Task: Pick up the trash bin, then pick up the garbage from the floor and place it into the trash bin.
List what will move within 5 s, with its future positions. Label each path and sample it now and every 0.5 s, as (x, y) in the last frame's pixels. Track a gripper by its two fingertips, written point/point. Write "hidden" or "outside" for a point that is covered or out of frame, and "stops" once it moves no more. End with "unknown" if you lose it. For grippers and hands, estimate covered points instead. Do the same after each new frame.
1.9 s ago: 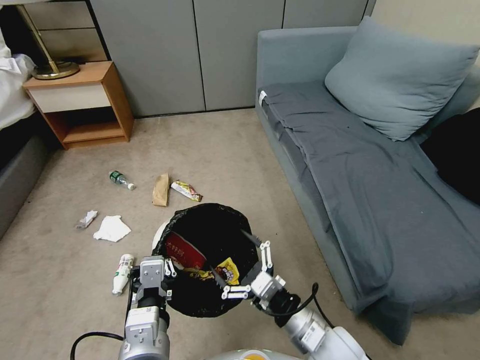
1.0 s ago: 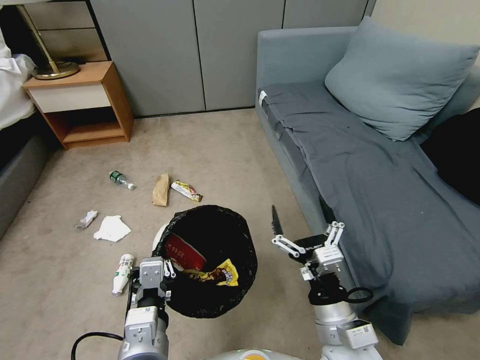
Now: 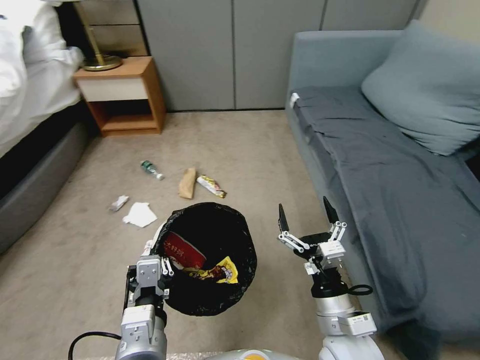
long white and yellow snack wrapper: (211, 187) (255, 184) (300, 191) (306, 192) (311, 193) (317, 194) stops
brown paper bag: (187, 184) (233, 178) (278, 180) (284, 181) (289, 181) (295, 182) stops
large white tissue: (139, 215) (185, 199) (229, 192) (234, 192) (240, 191) (245, 191) stops
robot's right gripper: (324, 199)/(281, 206) (317, 201)/(275, 210) (318, 199)/(275, 208) (317, 198)/(275, 207) (318, 194)/(275, 204) (318, 194)/(275, 203) (316, 194)/(273, 203) (311, 204)/(271, 213) (320, 214)/(283, 220) (353, 208)/(313, 211) (356, 208)/(315, 210)

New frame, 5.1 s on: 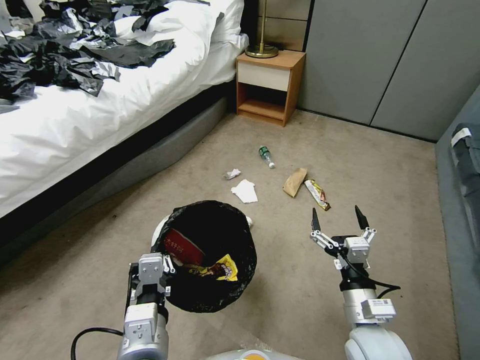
long white and yellow snack wrapper: (317, 194) (323, 211) (329, 228) (338, 260) stops
brown paper bag: (295, 182) (298, 199) (301, 215) (309, 241) stops
large white tissue: (245, 191) (245, 208) (245, 225) (247, 254) stops
robot's right gripper: (355, 208)/(314, 210) (354, 207)/(313, 209) (356, 204)/(315, 206) (357, 202)/(315, 205) (356, 200)/(315, 203) (359, 194)/(320, 198) (349, 213)/(320, 218) (344, 233)/(319, 238) (346, 244)/(322, 247) (344, 253)/(323, 255) (340, 256)/(328, 257)

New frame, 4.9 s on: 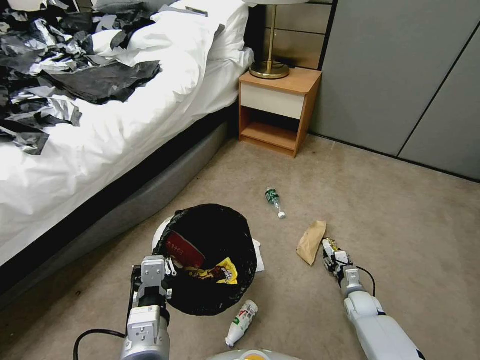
trash bin with black liner: (205, 260) (205, 259) (207, 261) (210, 263) (211, 264) (213, 265) (214, 265) (214, 264) stops
long white and yellow snack wrapper: (339, 261) (340, 263) (340, 253) (318, 209) (252, 210) (217, 234) (216, 240) (218, 245) (222, 262) stops
robot's left gripper: (161, 241)/(161, 241) (162, 241)/(162, 241) (165, 241)/(165, 241) (167, 243)/(167, 243) (170, 244)/(170, 244) (173, 244)/(173, 244) (174, 244)/(174, 244) (173, 243)/(173, 243) (173, 242)/(173, 242) (170, 242)/(170, 242) (169, 241)/(169, 241)
robot's right gripper: (341, 255)/(326, 257) (340, 258)/(336, 258) (337, 247)/(337, 247) (323, 193)/(323, 193) (237, 207)/(237, 207) (211, 233)/(211, 233) (216, 230)/(205, 242) (227, 223)/(202, 252) (237, 212)/(208, 242) (336, 170)/(288, 178) (355, 220)/(312, 220)

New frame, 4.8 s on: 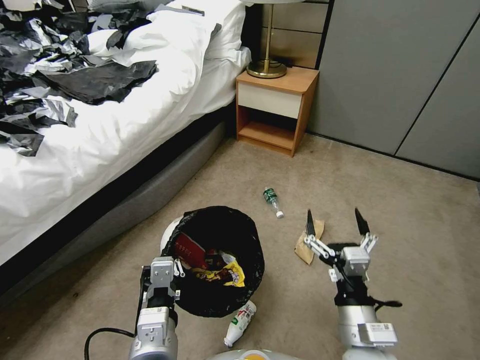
brown paper bag: (309, 241) (309, 241) (309, 241) (309, 241) (309, 242) (310, 243) (312, 240) (308, 232) (270, 234) (231, 236) (223, 241)
robot's right gripper: (355, 210)/(310, 211) (357, 201)/(316, 200) (329, 199)/(301, 198) (328, 220)/(304, 219) (328, 234)/(305, 231) (318, 243)/(300, 240) (313, 237)/(308, 236) (312, 222)/(312, 222) (285, 156)/(284, 157) (221, 233)/(220, 234) (221, 245)/(218, 248)

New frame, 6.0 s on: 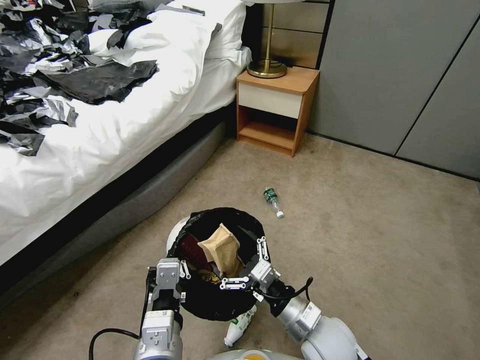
brown paper bag: (222, 251) (221, 262) (221, 276) stops
large white tissue: hidden hidden hidden hidden hidden hidden hidden (266, 256) (298, 264) (304, 266) (304, 266)
robot's right gripper: (238, 228)/(209, 259) (239, 219)/(207, 249) (239, 233)/(208, 249) (245, 224)/(211, 243) (309, 172)/(260, 190) (340, 198)/(291, 209) (340, 201)/(292, 210) (345, 194)/(296, 201) (346, 189)/(297, 196) (363, 162)/(313, 167) (334, 186)/(301, 189)

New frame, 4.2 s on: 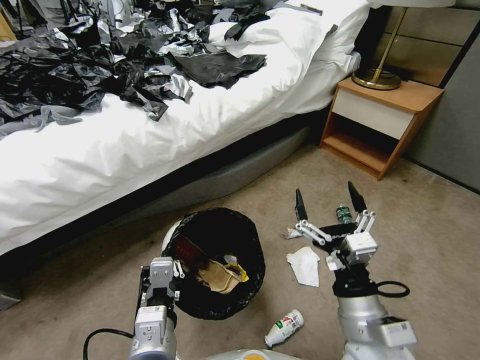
large white tissue: (304, 266) (304, 266) (304, 266) (304, 266) (304, 267) (304, 267) (304, 266) (299, 261) (273, 254) (246, 247) (229, 242)
robot's right gripper: (349, 184)/(299, 192) (361, 155)/(317, 159) (319, 210)/(290, 213) (313, 238)/(289, 239) (318, 258)/(294, 259) (310, 263)/(294, 264) (304, 259)/(301, 260) (301, 244)/(301, 244) (256, 180)/(256, 180) (225, 235)/(225, 235) (232, 231)/(220, 244)

